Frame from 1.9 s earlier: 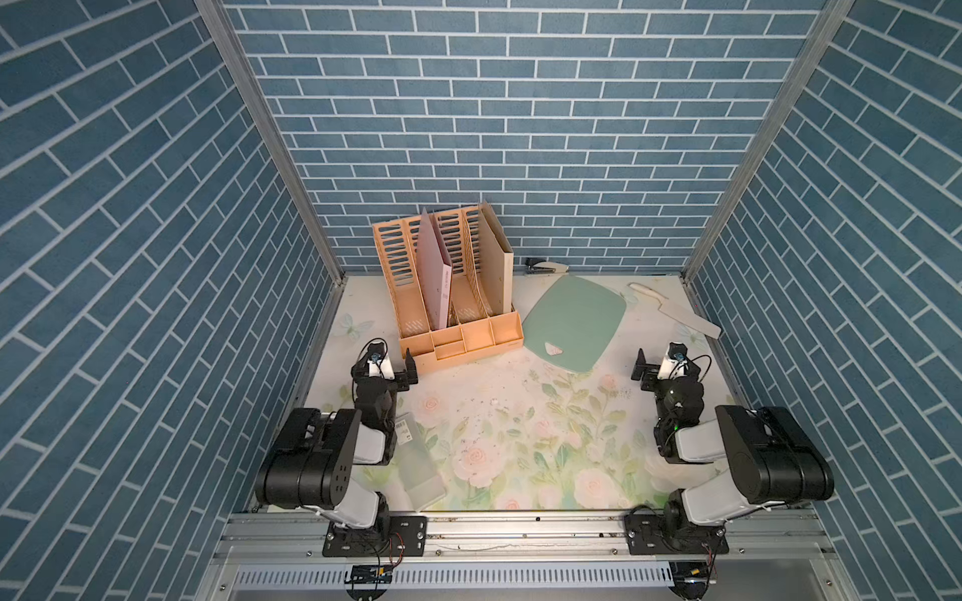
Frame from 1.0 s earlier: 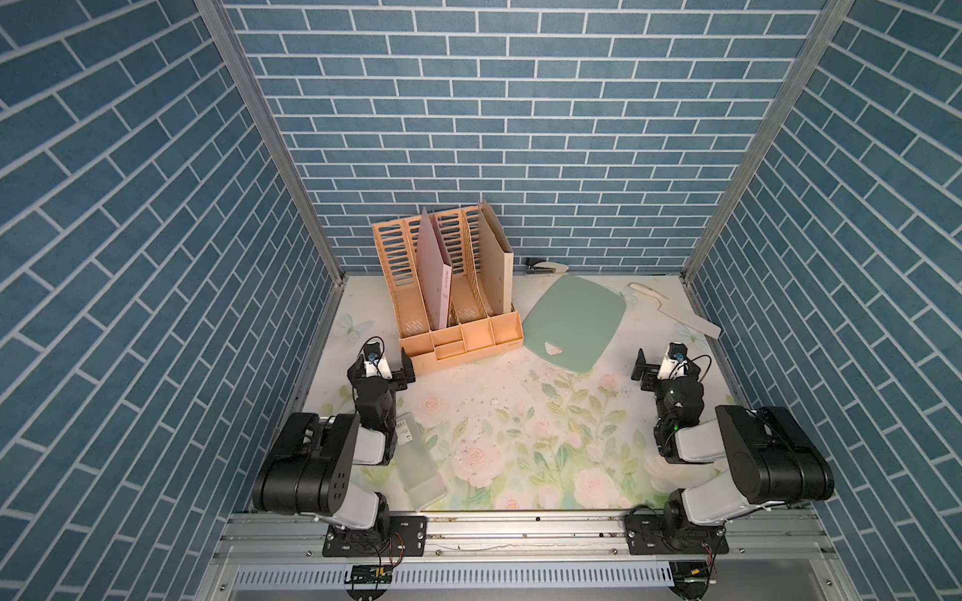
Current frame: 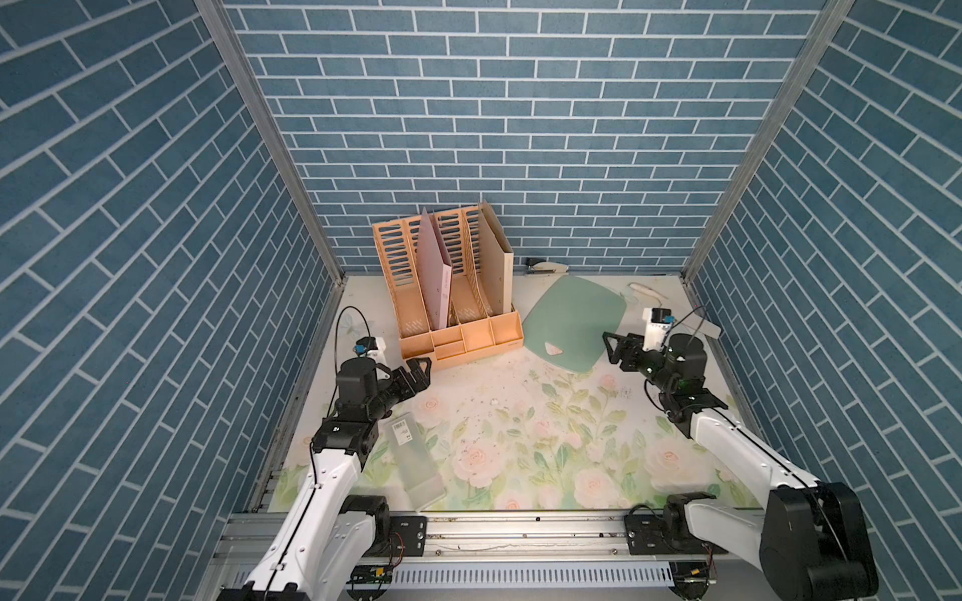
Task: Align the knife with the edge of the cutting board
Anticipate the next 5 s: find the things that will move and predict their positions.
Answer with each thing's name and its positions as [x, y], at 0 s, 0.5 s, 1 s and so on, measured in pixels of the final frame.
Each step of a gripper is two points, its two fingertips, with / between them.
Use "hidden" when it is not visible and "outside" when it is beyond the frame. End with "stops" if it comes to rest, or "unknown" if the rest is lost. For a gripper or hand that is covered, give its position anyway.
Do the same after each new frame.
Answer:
green cutting board: [573, 323] [573, 323] [573, 323] [564, 338] [547, 362] [528, 386] [528, 386] [502, 401] [490, 409] stops
robot's left gripper: [401, 374]/[430, 361] [445, 408]/[466, 401] [449, 446]/[472, 439] [444, 439]/[470, 430] [445, 414]/[470, 406] [437, 415]/[463, 405] [440, 422]/[469, 410] [435, 413]/[461, 402] [422, 398]/[448, 388] [435, 398]/[461, 388] [443, 409]/[467, 399]
robot's right gripper: [604, 334]/[627, 335] [541, 361]/[556, 360] [533, 349]/[550, 349] [525, 371]/[541, 369] [470, 406]/[485, 403] [504, 367]/[519, 367] [570, 342]/[586, 348] [547, 377]/[563, 379] [542, 406]/[557, 408] [547, 412]/[567, 415] [550, 396]/[570, 400]

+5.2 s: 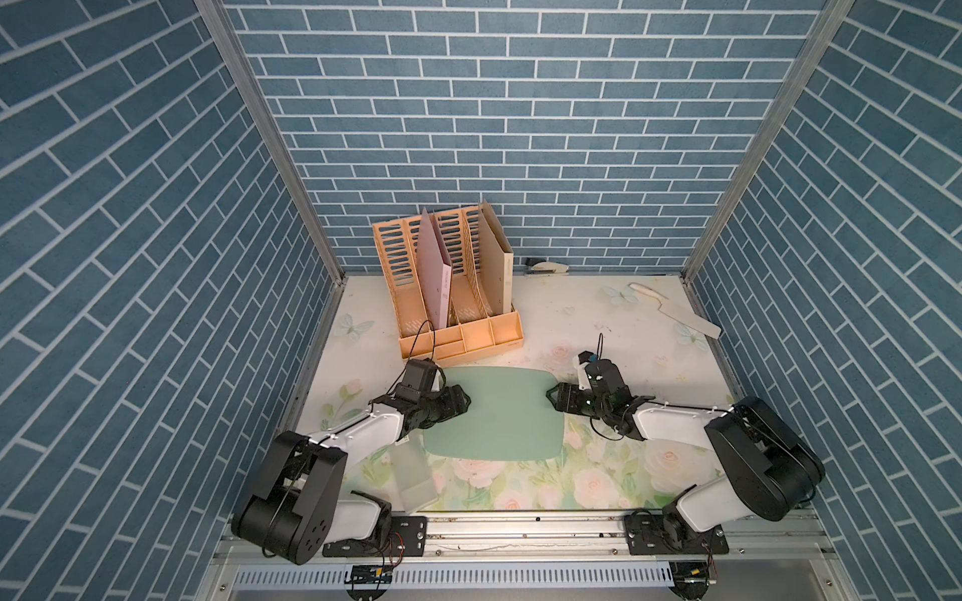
robot's left gripper: [446, 411]/[470, 401] [454, 409]/[477, 400] [459, 412]/[483, 403] [455, 408]/[481, 399] [456, 404]/[482, 395] [448, 387]/[481, 378] [420, 372]/[458, 365] [413, 376]/[453, 371] stops
robot's right gripper: [548, 394]/[568, 398] [550, 391]/[569, 396] [554, 389]/[573, 393] [555, 393]/[573, 397] [551, 396]/[569, 399] [569, 382]/[592, 388] [625, 327]/[647, 339] [644, 290]/[663, 303] [652, 281]/[666, 295] [652, 273]/[663, 286] [644, 283]/[654, 296]

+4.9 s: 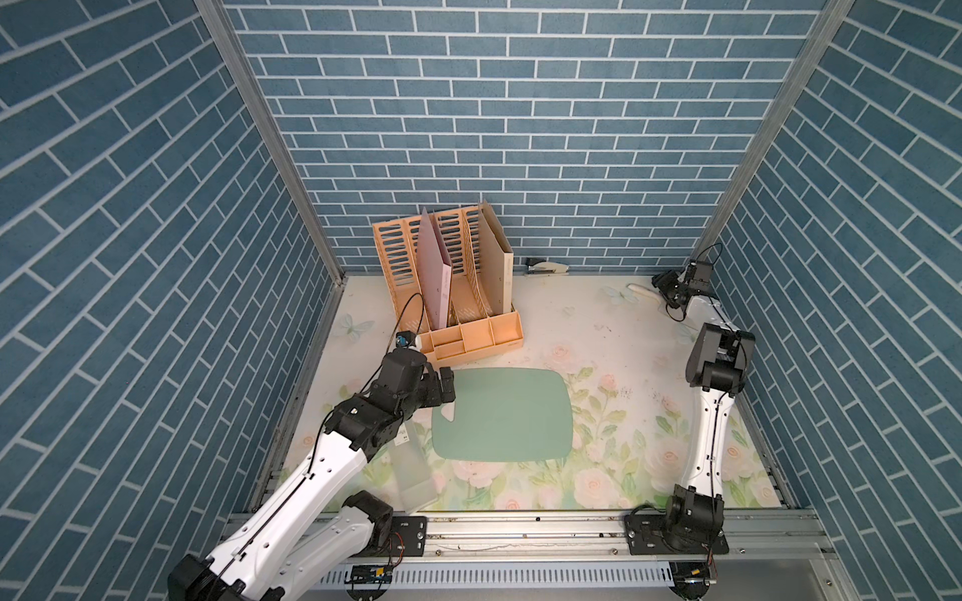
cream-colored knife: [676, 307] [647, 343] [638, 364] [634, 369] [629, 367] [626, 368] [620, 367] [613, 366] [606, 364] [583, 390] [560, 420]
robot's right gripper: [651, 277]/[661, 290] [605, 325]/[617, 336] [616, 354]/[638, 365] [607, 381]/[629, 391] [609, 382]/[618, 385] [606, 387]/[625, 391] [608, 384]/[623, 388] [609, 379]/[617, 381] [611, 378]/[619, 381] [572, 411]/[581, 411] [553, 445]/[562, 445]

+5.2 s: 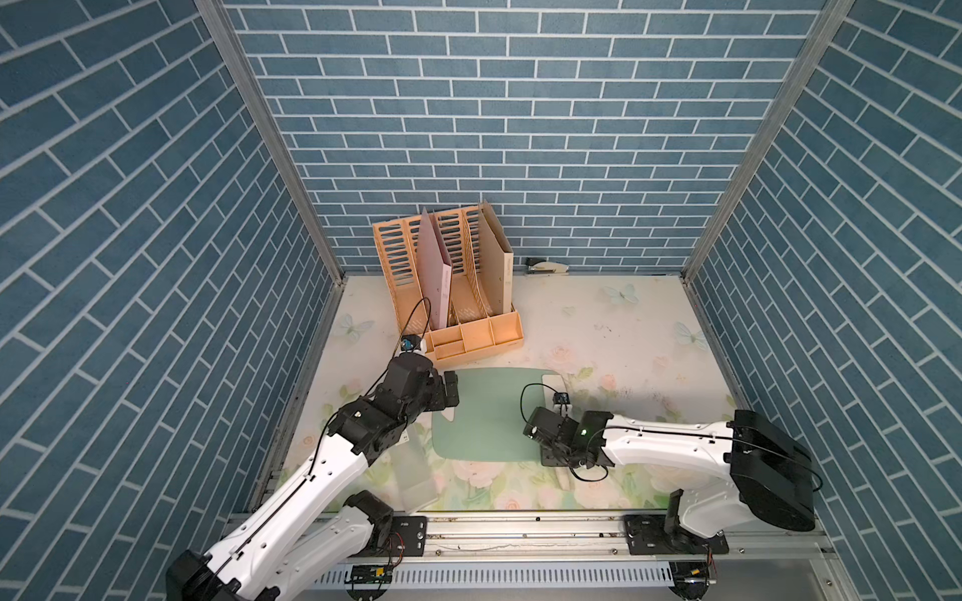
robot's left gripper: [416, 382]/[456, 378] [417, 383]/[457, 380] [415, 384]/[456, 380] [414, 386]/[454, 382] [413, 387]/[454, 382] [413, 387]/[454, 383] [413, 387]/[454, 383] [454, 423]/[488, 422] [488, 466]/[514, 467] [498, 472]/[523, 471] [502, 461]/[527, 461]

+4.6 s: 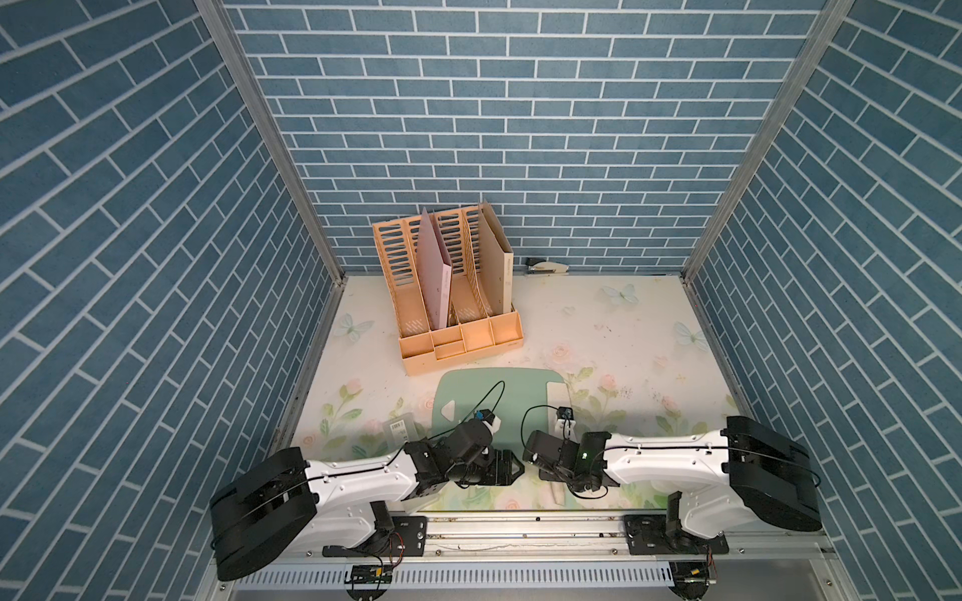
robot's left gripper: [498, 471]/[523, 470] [501, 459]/[526, 459] [502, 452]/[528, 452] [484, 433]/[517, 433] [453, 413]/[491, 414] [440, 399]/[481, 401] stops

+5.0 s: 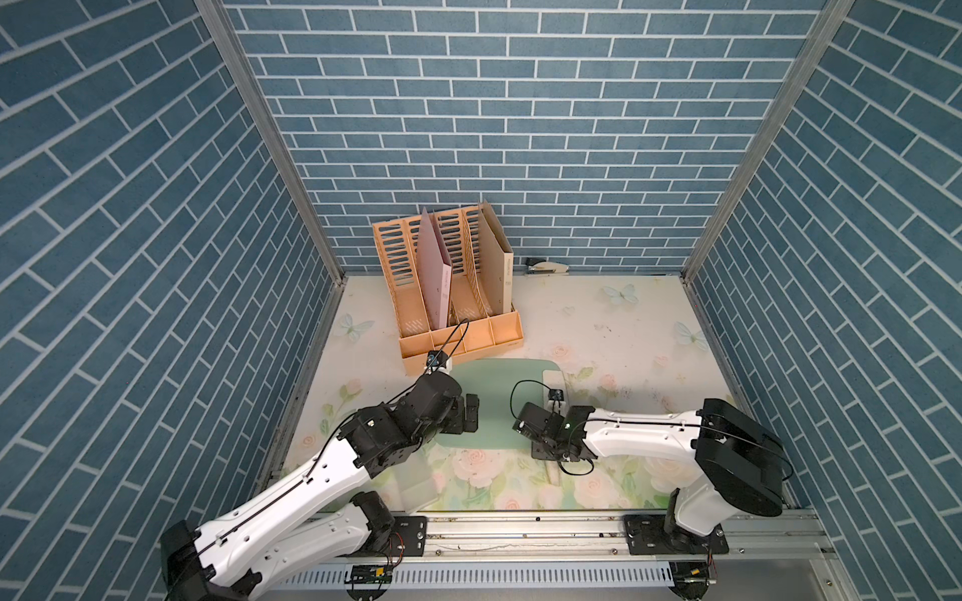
robot's right gripper: [544, 444]/[553, 445] [545, 444]/[554, 445] [545, 444]/[554, 445] [545, 444]/[554, 445] [544, 444]/[554, 445] [542, 446]/[554, 447] [542, 446]/[554, 447] [542, 446]/[554, 447] [542, 446]/[555, 447] [536, 445]/[559, 447] [534, 403]/[565, 405]

